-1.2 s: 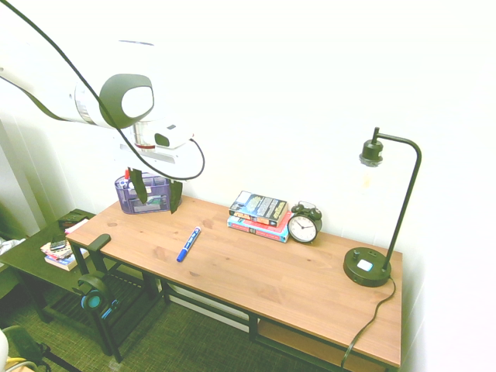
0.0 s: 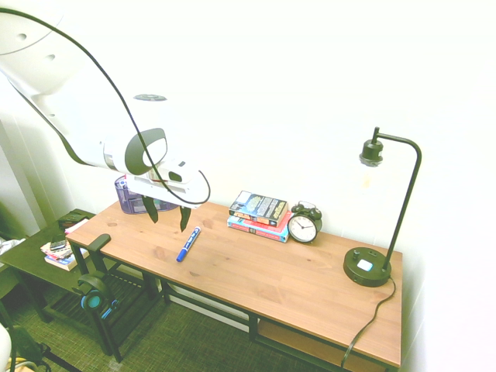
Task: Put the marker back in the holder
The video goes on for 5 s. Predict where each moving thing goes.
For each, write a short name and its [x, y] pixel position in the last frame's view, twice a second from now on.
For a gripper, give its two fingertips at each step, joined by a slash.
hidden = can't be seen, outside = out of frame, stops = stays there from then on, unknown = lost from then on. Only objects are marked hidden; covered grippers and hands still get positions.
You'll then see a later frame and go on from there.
blue-capped marker: [188, 244] [188, 244] [188, 244] [188, 244] [188, 244] [186, 244] [168, 216] [153, 186] [141, 158] [147, 169] [152, 172]
gripper: [184, 230]/[158, 222] [181, 249]/[157, 239] [193, 254]/[168, 247] [194, 253]/[169, 248] [192, 251]/[174, 248] [187, 251]/[178, 249] [171, 233]/[169, 232] [139, 167]/[138, 165] [135, 156]/[135, 153] [141, 171]/[142, 169] [148, 172]/[149, 170]

